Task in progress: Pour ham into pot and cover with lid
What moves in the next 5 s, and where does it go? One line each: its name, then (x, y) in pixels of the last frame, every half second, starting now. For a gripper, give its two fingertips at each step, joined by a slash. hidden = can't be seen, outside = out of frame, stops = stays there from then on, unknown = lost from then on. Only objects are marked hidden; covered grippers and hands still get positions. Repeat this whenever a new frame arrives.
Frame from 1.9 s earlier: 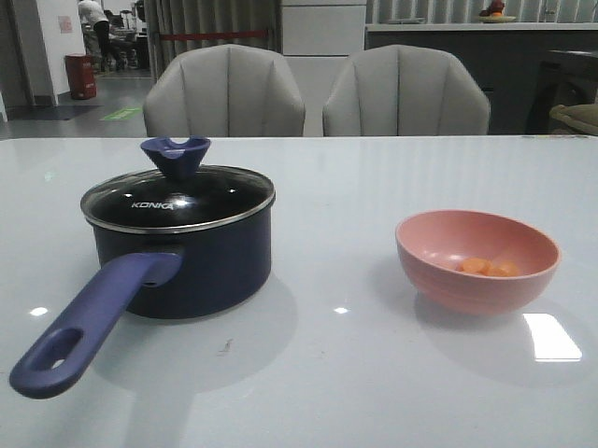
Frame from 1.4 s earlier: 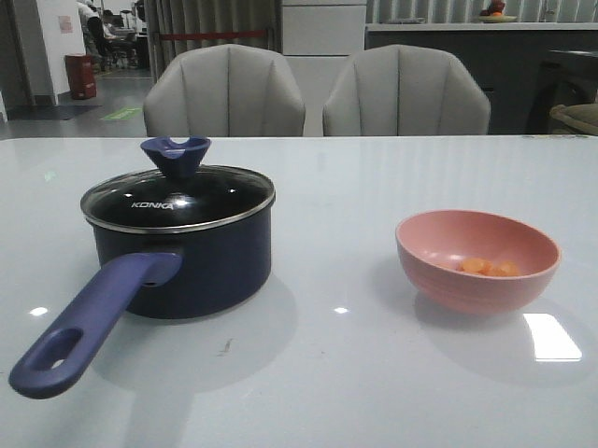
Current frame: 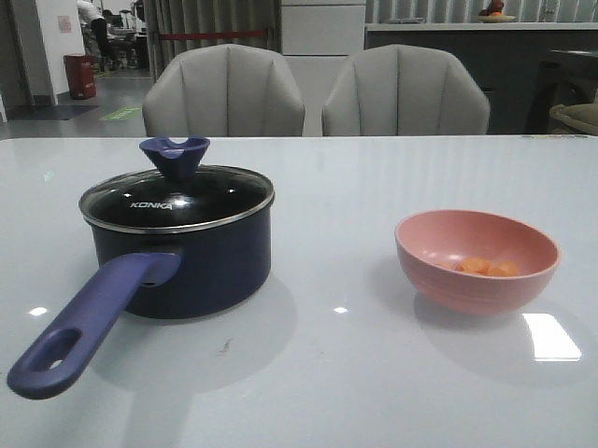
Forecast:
glass lid with blue knob: (178, 191) (178, 191) (178, 191) (178, 191) (178, 191) (178, 191) (178, 191) (157, 160) (116, 114) (0, 133) hidden
robot's left gripper: outside outside (41, 84)/(114, 80) (167, 132)/(232, 123) (178, 157)/(242, 157) (179, 171)/(242, 171) (192, 187)/(243, 186) (192, 179)/(240, 179) (135, 105)/(187, 110) outside outside

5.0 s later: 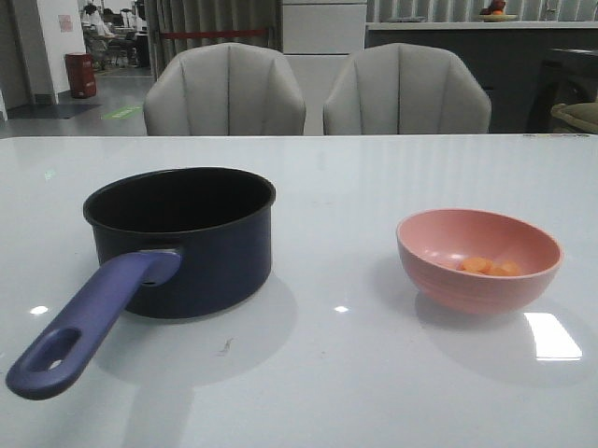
pink bowl: (477, 260) (477, 260) (477, 260) (477, 260) (477, 260) (477, 260) (477, 260) (477, 260) (477, 260) (477, 260) (463, 228)
orange ham slices: (484, 272) (484, 272) (484, 272) (484, 272) (484, 272) (484, 272) (484, 272) (484, 272) (484, 272) (484, 272) (460, 238)
robot's right gripper: outside outside outside outside outside outside outside outside outside (528, 161)/(581, 170) (509, 213)/(532, 217)

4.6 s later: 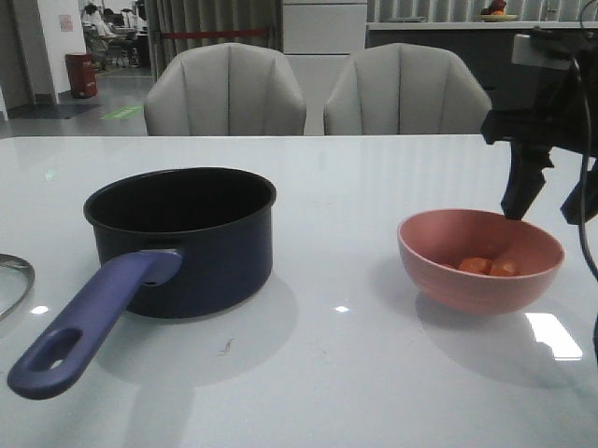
pink bowl: (477, 260) (460, 221) (407, 161) (233, 46) (165, 50) (152, 73) (139, 96) (148, 94) (167, 89) (347, 84) (443, 185)
orange ham slices: (484, 272) (455, 231) (393, 172) (226, 73) (170, 92) (168, 124) (166, 155) hidden hidden hidden hidden
robot's right gripper: (518, 171)/(570, 180) (507, 210)/(526, 214) (473, 104)/(490, 106) outside outside outside outside outside (241, 21)/(259, 21) (405, 15)/(422, 15) (490, 139)/(506, 140)

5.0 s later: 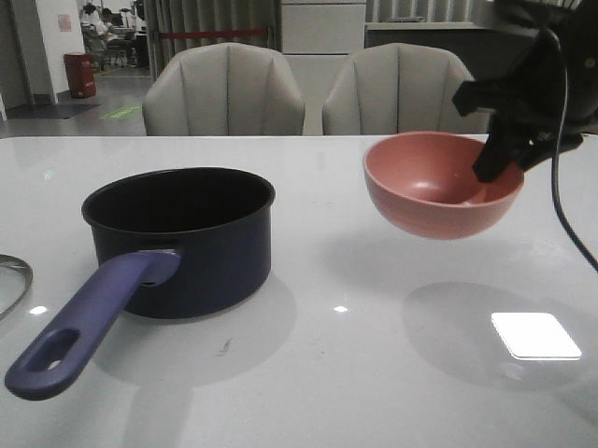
pink bowl: (443, 184) (444, 218) (446, 252) stops
robot's right gripper: (490, 137)/(507, 139) (470, 179)/(505, 184) (530, 6)/(573, 8) outside outside stops

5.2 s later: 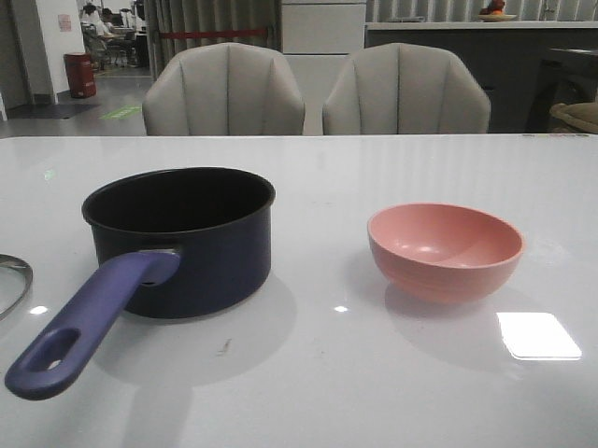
glass lid with blue knob: (0, 282) (0, 282) (24, 249) (63, 196) (102, 142) (168, 171) (182, 172) (167, 176) (174, 175) (174, 181) (173, 189)
robot's left gripper: outside outside outside outside/(0, 227) (64, 116)/(113, 114) (179, 165)/(222, 167) (196, 167)/(239, 169) (182, 171)/(225, 175) (186, 168)/(229, 172) (190, 181)/(232, 184) (188, 185)/(240, 190)

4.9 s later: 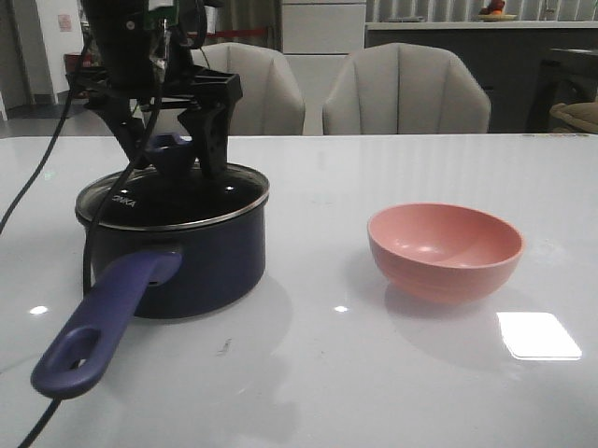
robot's left gripper: (189, 186)/(239, 191) (185, 115)/(240, 117) (114, 43)/(179, 41) outside/(11, 3) outside stops

